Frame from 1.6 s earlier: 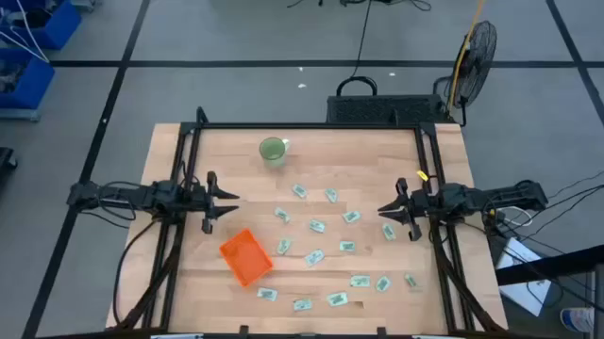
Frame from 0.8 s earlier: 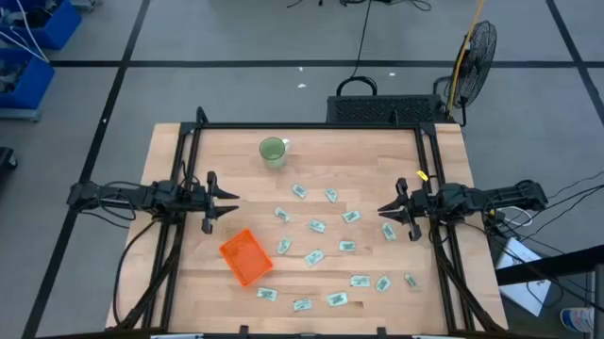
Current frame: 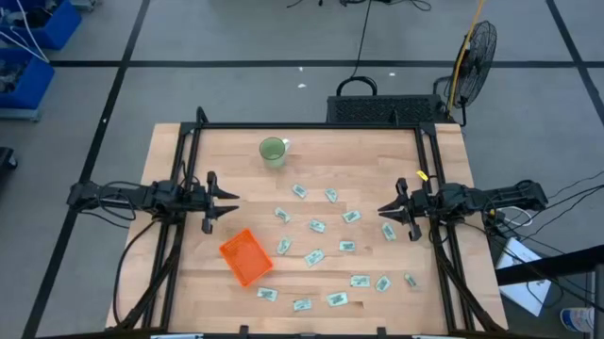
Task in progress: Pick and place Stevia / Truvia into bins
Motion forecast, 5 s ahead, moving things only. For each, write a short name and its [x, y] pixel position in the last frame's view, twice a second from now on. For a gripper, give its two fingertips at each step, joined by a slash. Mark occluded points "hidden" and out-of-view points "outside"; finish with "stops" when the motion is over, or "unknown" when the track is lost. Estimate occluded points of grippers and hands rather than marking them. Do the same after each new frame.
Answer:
green and white sweetener packet: [331, 195] [331, 195] [331, 195] [331, 195] [331, 195] [331, 195] [331, 195] [331, 195] [331, 195] [331, 195] [314, 198]
robot's left gripper: [240, 198]/[239, 207] [240, 198]/[239, 207] [239, 193]/[240, 202] [239, 189]/[239, 198] [237, 186]/[238, 195] [231, 170]/[235, 177] [235, 170]/[238, 176] [263, 162]/[266, 167] [268, 161]/[270, 166] [267, 165]/[269, 170] [275, 190]/[277, 195]
robot's right gripper: [378, 216]/[377, 213] [378, 216]/[377, 213] [378, 216]/[377, 213] [378, 216]/[377, 213] [378, 216]/[377, 213] [385, 208]/[384, 205] [376, 189]/[377, 184] [351, 188]/[354, 179] [329, 189]/[332, 182] [329, 191]/[331, 187] [311, 191]/[312, 190]

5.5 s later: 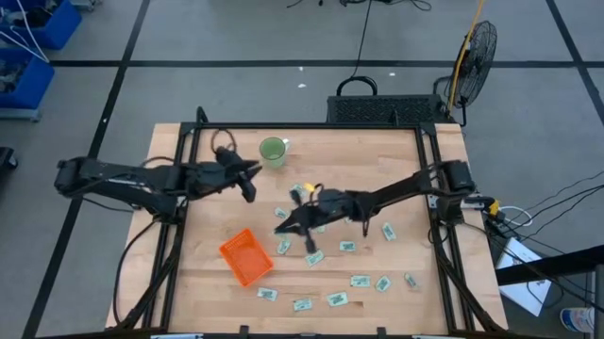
orange plastic bin: [246, 256] [246, 256] [246, 256] [246, 256] [246, 256] [249, 254] [252, 252] [253, 251] [256, 250] [261, 247] [261, 247]
green and white sweetener packet: [278, 234] [255, 250] [251, 253] [251, 253] [251, 253] [255, 251] [259, 248] [260, 248] [261, 245] [265, 239] [265, 239]
robot's left gripper: [258, 160]/[261, 164] [254, 158]/[257, 162] [257, 174]/[260, 178] [266, 198]/[267, 203] [287, 223]/[287, 229] [287, 217]/[287, 223] [286, 210]/[285, 216] [282, 207]/[280, 212] [280, 204]/[278, 209] stops
robot's right gripper: [274, 232]/[274, 231] [254, 249]/[254, 247] [259, 253]/[256, 243] [300, 221]/[300, 212] [344, 206]/[345, 197] [355, 203]/[356, 194] [355, 203]/[356, 193] [353, 195]/[354, 186] stops

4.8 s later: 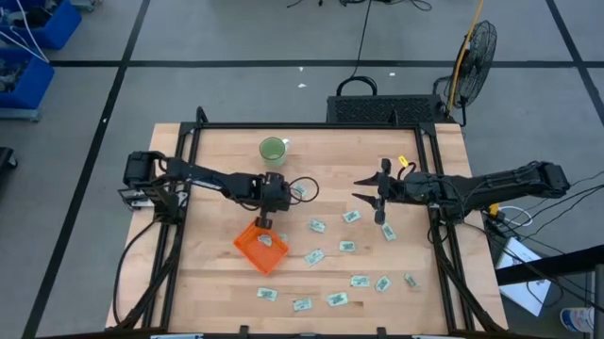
orange plastic bin: [261, 247] [261, 247] [261, 247] [259, 246] [251, 243] stops
green and white sweetener packet: [265, 239] hidden hidden hidden hidden hidden [251, 234] [251, 235] [251, 235] hidden hidden
robot's left gripper: [280, 203]/[280, 203] [264, 244]/[264, 244] [259, 239]/[259, 245] [244, 235]/[245, 242] [229, 228]/[230, 234] [251, 233]/[252, 240] [273, 280]/[273, 287] [266, 292]/[265, 299] [263, 285]/[262, 290] [271, 284]/[271, 284] [247, 244]/[248, 245]
robot's right gripper: [353, 193]/[354, 184] [353, 193]/[354, 183] [352, 191]/[353, 182] [352, 192]/[354, 182] [352, 192]/[354, 182] [343, 207]/[342, 197] [337, 196]/[337, 185] [341, 177]/[343, 166] stops

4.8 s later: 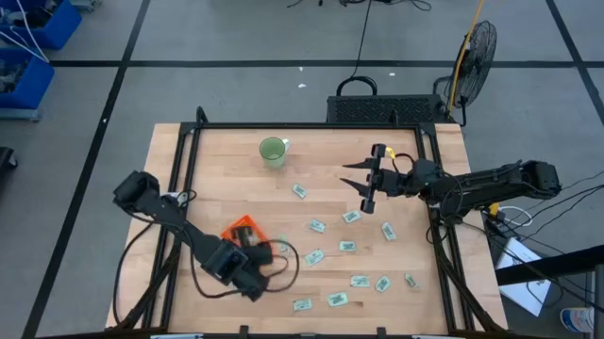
green and white sweetener packet: [299, 190] [299, 190] [299, 190] [299, 190] hidden hidden hidden hidden hidden hidden [244, 241]
robot's left gripper: [258, 254]/[258, 254] [246, 241]/[247, 243] [251, 231]/[251, 232] [273, 194]/[273, 196] [296, 197]/[296, 198] [299, 188]/[299, 197] [301, 191]/[301, 192] [291, 195]/[291, 195] [250, 229]/[251, 229] [242, 233]/[244, 237] [267, 215]/[269, 220]
robot's right gripper: [341, 177]/[343, 166] [339, 181]/[340, 170] [336, 197]/[335, 186] [325, 210]/[324, 201] [332, 211]/[331, 202] [335, 212]/[335, 204] [335, 212]/[334, 204] [334, 211]/[333, 203] [328, 203]/[328, 194] [327, 209]/[324, 200] [322, 223]/[319, 214]

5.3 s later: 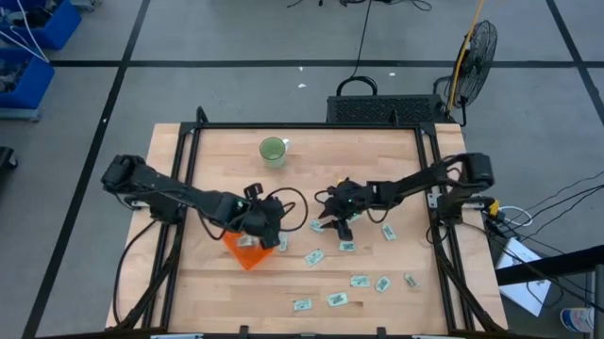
green and white sweetener packet: [317, 226] [316, 225] [311, 222] [301, 217] [297, 215] [295, 215] [294, 214] [293, 215] [293, 216] hidden hidden
robot's left gripper: [277, 209]/[279, 214] [280, 203]/[281, 208] [289, 204]/[291, 208] [291, 201]/[293, 206] [292, 203]/[294, 208] [285, 194]/[289, 203] [291, 198]/[294, 209] [291, 202]/[294, 210] [290, 206]/[292, 215] [293, 208]/[294, 220] [291, 214]/[292, 221]
robot's right gripper: [319, 226]/[318, 218] [318, 226]/[317, 221] [309, 213]/[309, 213] [300, 213]/[300, 213] [299, 206]/[299, 206] [298, 207]/[298, 207] [298, 206]/[298, 206] [298, 203]/[298, 203] [302, 198]/[302, 198] [319, 196]/[319, 196] [321, 196]/[321, 196]

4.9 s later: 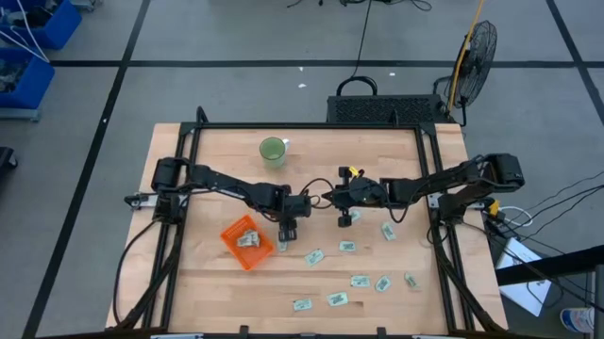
green and white sweetener packet: [281, 242] [281, 242] [281, 242] [281, 242] [281, 242] [281, 242] [280, 241] [268, 243] hidden hidden hidden
robot's left gripper: [291, 212]/[292, 221] [288, 214]/[288, 215] [247, 240]/[248, 241] [267, 241]/[269, 249] [285, 227]/[288, 234] [279, 231]/[280, 239] [278, 232]/[279, 236] [275, 228]/[275, 228] [245, 243]/[246, 246] [256, 227]/[258, 232] [273, 207]/[274, 212]
robot's right gripper: [321, 196]/[321, 196] [323, 186]/[323, 186] [324, 185]/[324, 185] [320, 186]/[320, 186] [314, 196]/[314, 196] [315, 187]/[315, 187] [318, 189]/[318, 189] [320, 191]/[320, 191] [320, 192]/[320, 192] [320, 192]/[320, 191] [336, 218]/[336, 210]

